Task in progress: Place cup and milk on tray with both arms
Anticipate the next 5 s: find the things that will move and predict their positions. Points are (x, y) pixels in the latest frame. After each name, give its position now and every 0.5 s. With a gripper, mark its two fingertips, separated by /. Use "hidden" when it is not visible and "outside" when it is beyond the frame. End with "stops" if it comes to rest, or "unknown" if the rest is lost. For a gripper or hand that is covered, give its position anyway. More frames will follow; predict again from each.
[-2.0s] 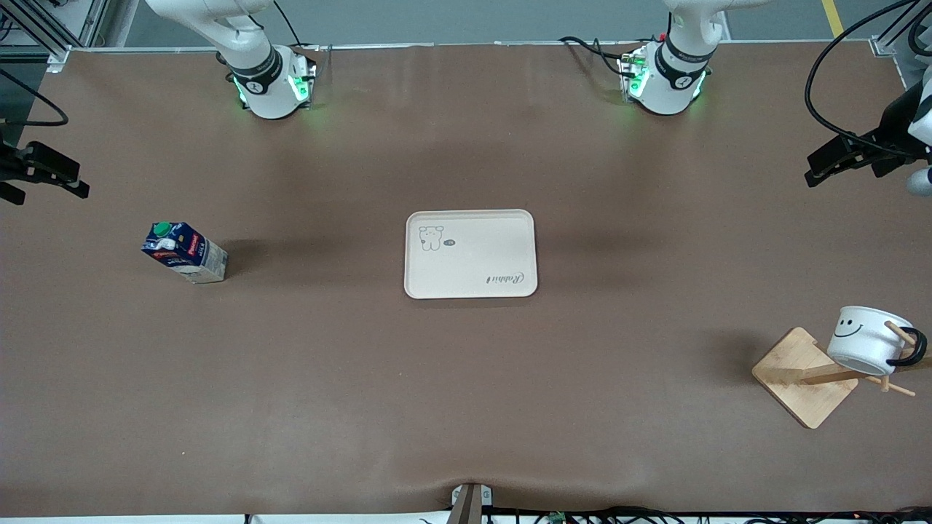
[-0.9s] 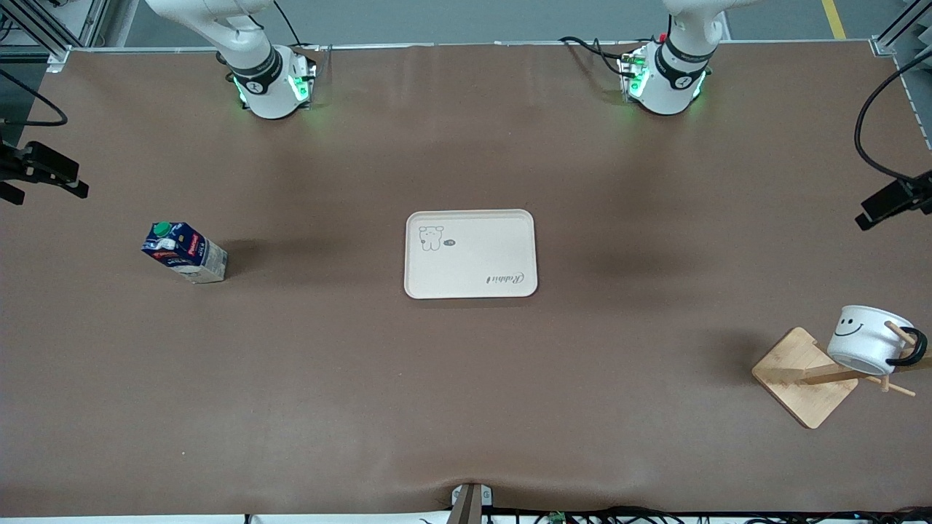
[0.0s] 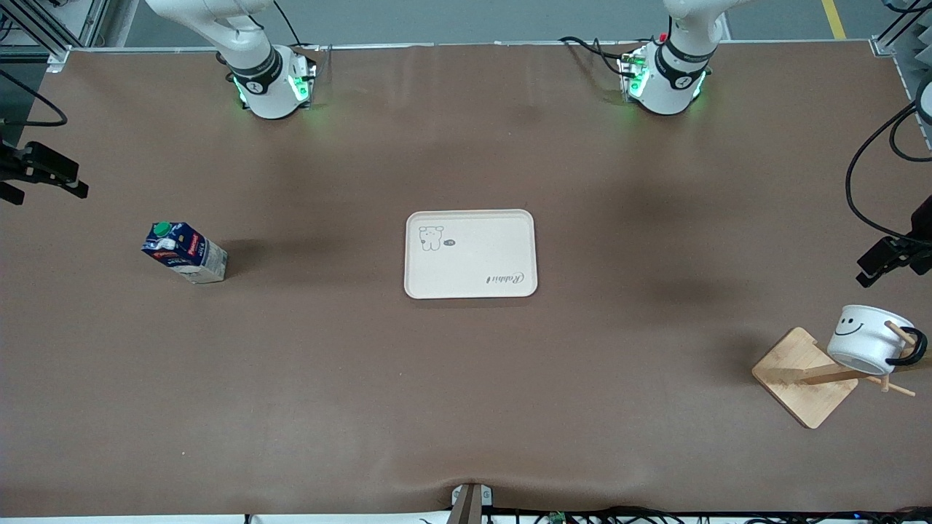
white smiley mug: (872, 339) (872, 339) (874, 342) (876, 346) (875, 343) (865, 337) (852, 319) (803, 297) (702, 282) (639, 272) hidden
robot's left gripper: (864, 284)/(913, 273) (854, 308)/(901, 302) (849, 323)/(887, 318) (848, 327)/(866, 325) (845, 330)/(849, 330) (836, 330)/(840, 330) (822, 305)/(826, 305) (797, 282)/(802, 283) (693, 266)/(697, 266) (573, 243)/(577, 243) (514, 230)/(517, 230)
robot's right gripper: (24, 199)/(84, 193) (24, 199)/(84, 193) (24, 199)/(84, 193) (24, 199)/(84, 193) (24, 199)/(84, 193) (25, 206)/(85, 200) (38, 244)/(95, 240) (58, 247)/(111, 238) (84, 249)/(130, 245) (130, 236)/(172, 237) (145, 242)/(182, 243)

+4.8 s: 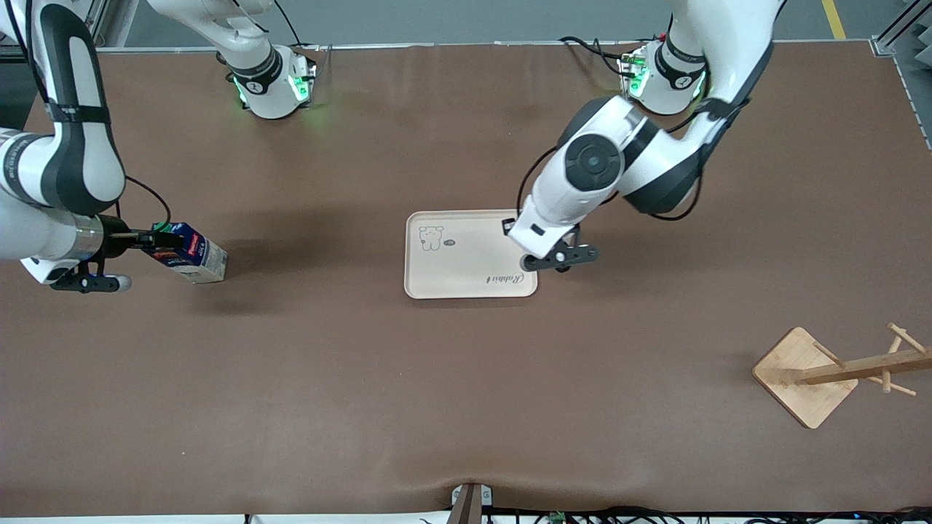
blue and white milk carton: (185, 252) (194, 242) (166, 233) (193, 217) (271, 212) (349, 207) (410, 215) (434, 227) stops
robot's left gripper: (526, 234)/(529, 234) (503, 226)/(507, 226) (486, 225)/(490, 224) (487, 228)/(490, 227) (481, 233)/(497, 230) (472, 243)/(503, 235) (539, 272)/(582, 256) (670, 298)/(719, 280) (745, 273)/(803, 256) (789, 235)/(852, 220) (802, 188)/(864, 173)
robot's right gripper: (138, 241)/(178, 242) (155, 232)/(178, 233) (123, 221)/(146, 220) (153, 209)/(176, 206) (222, 194)/(245, 193) (324, 194)/(346, 196) (399, 201)/(419, 205) (420, 212)/(439, 216) (416, 217)/(438, 221) (395, 218)/(439, 228) (298, 233)/(344, 252)

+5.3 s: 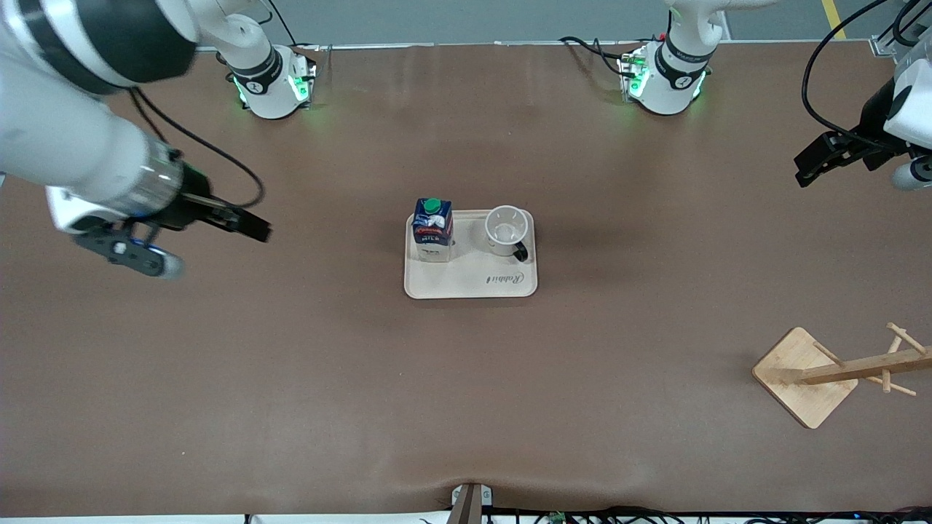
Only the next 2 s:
robot's right gripper: (215, 216)/(265, 235) (83, 221)/(141, 221) (38, 199)/(101, 193) (19, 193)/(85, 187) (15, 192)/(82, 186)

